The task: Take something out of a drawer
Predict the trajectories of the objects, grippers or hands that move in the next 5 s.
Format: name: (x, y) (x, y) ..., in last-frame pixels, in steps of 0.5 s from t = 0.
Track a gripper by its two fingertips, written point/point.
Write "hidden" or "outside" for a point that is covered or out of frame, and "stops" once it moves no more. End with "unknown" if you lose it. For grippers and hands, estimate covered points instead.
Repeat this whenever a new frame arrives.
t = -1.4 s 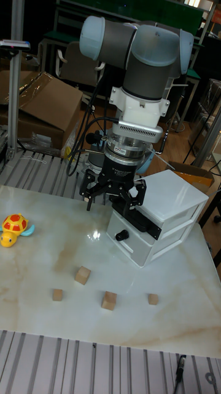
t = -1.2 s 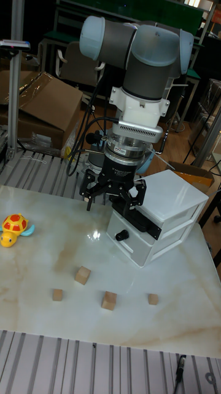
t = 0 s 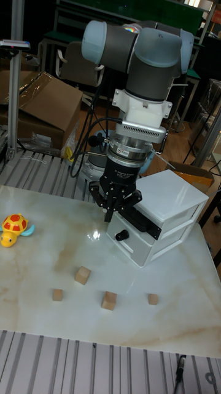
black two-finger gripper: (106, 221)/(109, 222) (104, 220)/(107, 221) (103, 219)/(106, 220) (101, 218)/(104, 219) (101, 218)/(104, 219) (100, 218)/(103, 219) (100, 218)/(103, 219) (100, 219)/(103, 219) (100, 219)/(104, 220) (101, 219)/(107, 219) (102, 219)/(112, 218)

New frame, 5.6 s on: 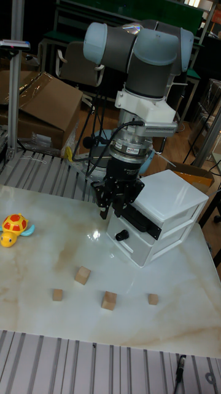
black two-finger gripper: (104, 218)/(118, 216) (106, 216)/(122, 213) (108, 214)/(126, 209) (110, 214)/(129, 208) (111, 217)/(130, 211) (112, 219)/(131, 213) (112, 222)/(131, 215) (112, 225)/(131, 217) (112, 225)/(131, 217) (113, 225)/(132, 216) (114, 224)/(133, 215)

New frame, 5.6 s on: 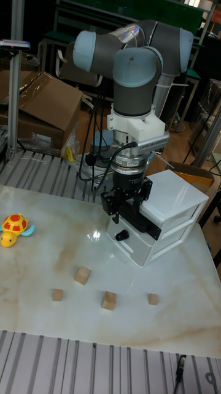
white drawer with black handle: (152, 212) (152, 212) (151, 212) (149, 213) (148, 214) (146, 215) stops
black two-finger gripper: (116, 223)/(135, 214) (115, 225)/(134, 216) (113, 226)/(132, 217) (110, 226)/(129, 217) (107, 226)/(125, 216) (103, 224)/(122, 215) (99, 223)/(118, 213) (107, 219)/(126, 209) (115, 214)/(135, 205) (117, 215)/(137, 206) (118, 217)/(138, 209)

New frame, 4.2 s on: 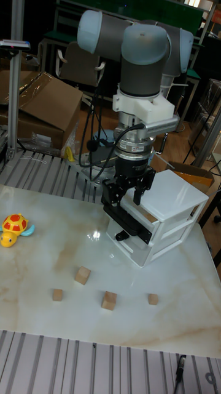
white drawer with black handle: (145, 215) (145, 215) (145, 215) (145, 215) (142, 216) (140, 217) (138, 218) (135, 219) (133, 219) stops
light wooden cube: (153, 217) (153, 217) (153, 217) (153, 217) (150, 218) (148, 219) (146, 220) (144, 221) stops
black two-finger gripper: (116, 214)/(137, 204) (117, 216)/(137, 207) (118, 218)/(138, 210) (119, 221)/(139, 213) (114, 220)/(134, 213) (110, 220)/(130, 213) (108, 220)/(127, 213) (105, 220)/(124, 214) (104, 220)/(122, 213) (113, 217)/(127, 212) (123, 214)/(131, 211)

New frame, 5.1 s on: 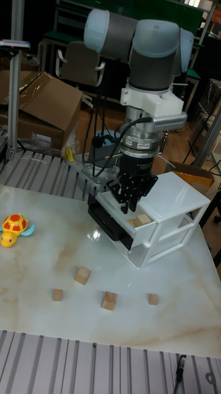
white drawer with black handle: (133, 219) (133, 219) (132, 220) (130, 220) (127, 220) (124, 220) (121, 220) stops
white plastic drawer cabinet: (158, 219) (158, 219) (159, 221) (160, 224) (161, 225) (162, 226) stops
light wooden cube: (143, 221) (143, 221) (140, 222) (135, 223) (131, 223) (127, 223) (123, 224) (121, 224) (121, 224) (122, 224) (123, 218)
black two-finger gripper: (124, 213)/(132, 211) (131, 215)/(135, 214) (128, 218)/(131, 218) (120, 222)/(123, 222) (114, 223)/(119, 221) (109, 220)/(120, 217) (103, 217)/(121, 212) (103, 217)/(124, 212) (107, 220)/(128, 216) (111, 223)/(132, 219) (114, 219)/(132, 215)

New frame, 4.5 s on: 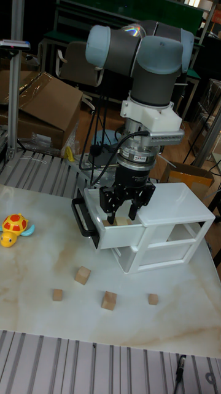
light wooden cube: (122, 224) (123, 218) (124, 212) (122, 209) (115, 209) (100, 206) (84, 202) (73, 206) (65, 216) (56, 225) (53, 238)
black two-finger gripper: (111, 223)/(132, 219) (114, 219)/(132, 215) (117, 215)/(132, 211) (117, 212)/(131, 210) (110, 212)/(124, 210) (95, 208)/(109, 206) (79, 204)/(93, 202) (68, 208)/(82, 206) (59, 218)/(74, 215) (51, 228)/(65, 224) (48, 241)/(62, 237)

